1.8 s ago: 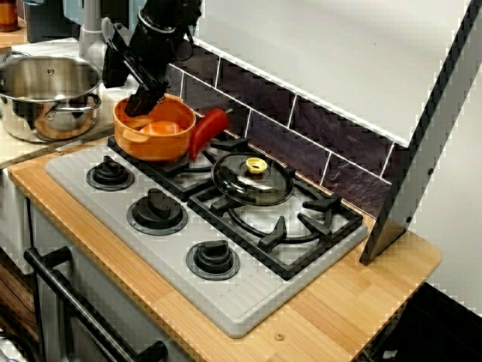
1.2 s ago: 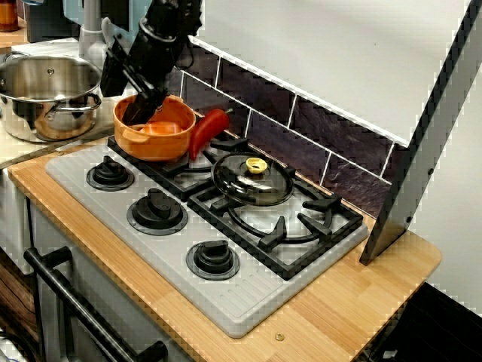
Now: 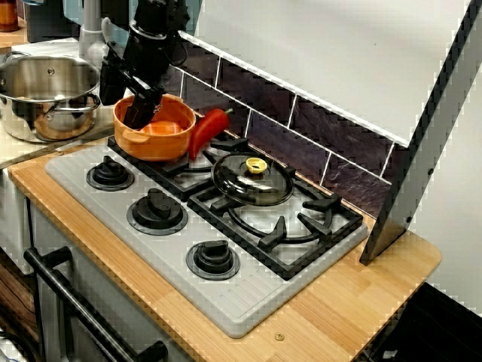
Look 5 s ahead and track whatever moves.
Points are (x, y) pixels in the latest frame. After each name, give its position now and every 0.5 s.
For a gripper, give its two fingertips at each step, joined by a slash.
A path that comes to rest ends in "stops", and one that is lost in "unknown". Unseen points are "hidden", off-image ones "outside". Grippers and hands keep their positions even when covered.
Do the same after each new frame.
orange pot: (154, 128) (152, 128) (149, 129) (153, 119) (170, 119) (184, 116) (202, 87) (203, 73) (192, 73) (181, 72) (176, 67)
toy salmon sushi: (160, 132) (159, 131) (154, 133) (157, 126) (173, 130) (188, 130) (206, 103) (209, 88) (197, 87) (185, 85) (181, 80)
black robot gripper: (108, 103)/(131, 127) (115, 111)/(127, 127) (120, 115)/(126, 121) (122, 102)/(128, 108) (138, 99)/(144, 105) (151, 94)/(156, 100) (167, 67)/(172, 73) (170, 53)/(175, 58) (159, 53)/(163, 58) (148, 53)/(152, 59) (143, 49)/(147, 53)

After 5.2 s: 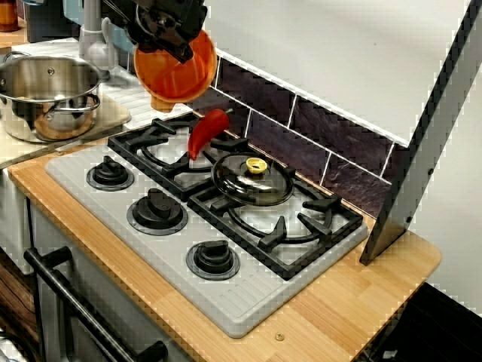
orange pot: (175, 65) (172, 68) (168, 78) (174, 69) (179, 70) (178, 75) (177, 81) (176, 82) (183, 63) (185, 55) (185, 59)
toy salmon sushi: (180, 78) (177, 81) (174, 90) (179, 81) (184, 82) hidden hidden hidden (186, 75) (186, 71) (188, 75)
black robot gripper: (142, 46)/(146, 51) (139, 49)/(144, 53) (136, 59)/(141, 63) (143, 51)/(148, 54) (147, 54)/(152, 57) (145, 60)/(151, 64) (144, 67)/(149, 70) (143, 68)/(148, 71) (150, 48)/(155, 51) (151, 41)/(156, 44) (152, 45)/(157, 48)

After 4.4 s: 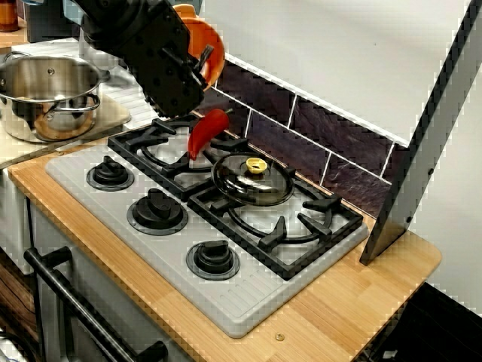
orange pot: (185, 54) (185, 58) (186, 63) (187, 67) (188, 66) (186, 66) (185, 67) (185, 66) (186, 61) (188, 55) (191, 49)
toy salmon sushi: (186, 70) (188, 74) (190, 78) (191, 81) (192, 80) (190, 83) (187, 86) (186, 87) (187, 83) (190, 77) (193, 72)
black robot gripper: (151, 40)/(156, 43) (152, 44)/(157, 47) (153, 48)/(158, 51) (154, 51)/(159, 54) (154, 51)/(160, 54) (153, 52)/(158, 55) (152, 54)/(157, 57) (151, 54)/(156, 57) (152, 48)/(157, 51) (154, 42)/(159, 45) (157, 36)/(163, 39)

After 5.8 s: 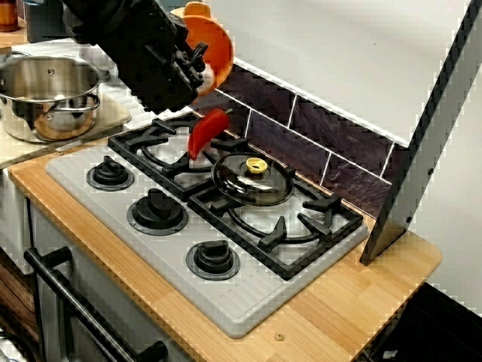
orange pot: (193, 52) (195, 48) (198, 43) (199, 45) (202, 46) (208, 41) (215, 37) (211, 37) (206, 42) (204, 51) (203, 59)
toy salmon sushi: (193, 75) (195, 72) (198, 67) (199, 70) (202, 70) (209, 66) (216, 60) (211, 61) (207, 66) (205, 75) (204, 82)
black robot gripper: (158, 41)/(163, 44) (160, 37)/(166, 40) (163, 32)/(169, 35) (165, 35)/(170, 38) (167, 34)/(172, 37) (174, 29)/(179, 32) (181, 22)/(187, 25) (177, 24)/(182, 27) (172, 31)/(177, 34) (170, 41)/(175, 44) (169, 49)/(174, 52)

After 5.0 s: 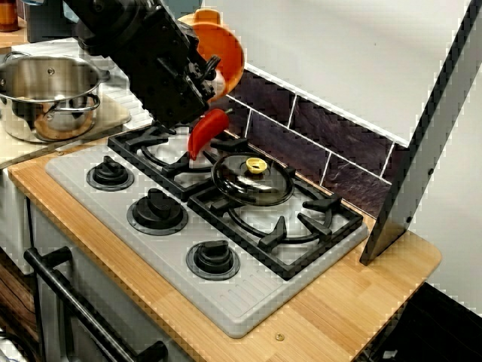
orange pot: (203, 59) (202, 52) (205, 41) (208, 31) (209, 24) (199, 32) (193, 41) (195, 46) (202, 45) (205, 39) (205, 31)
toy salmon sushi: (204, 82) (203, 76) (206, 65) (209, 55) (210, 48) (201, 58) (196, 155) (200, 213) (206, 223) stops
black robot gripper: (169, 49)/(174, 52) (168, 41)/(173, 44) (171, 29)/(176, 32) (173, 17)/(179, 20) (175, 10)/(180, 13) (164, 22)/(169, 25) (158, 34)/(163, 37) (161, 38)/(166, 41) (168, 32)/(173, 35) (173, 21)/(178, 25) (170, 15)/(175, 20)

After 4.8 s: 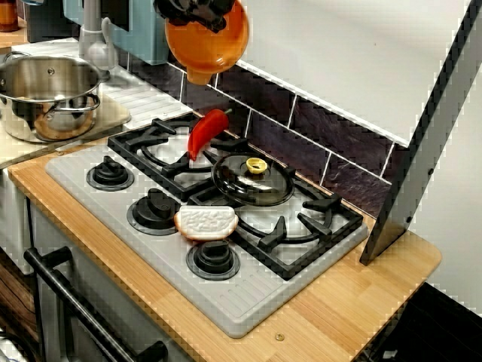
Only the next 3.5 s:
orange pot: (206, 32) (201, 28) (198, 24) (197, 23) (194, 23) (189, 22) (182, 26) (176, 31)
black robot gripper: (173, 16)/(178, 20) (166, 13)/(171, 18) (162, 11)/(168, 16) (161, 10)/(167, 15) (159, 8)/(164, 14) (156, 8)/(161, 14) (151, 11)/(156, 17) (147, 15)/(152, 21)

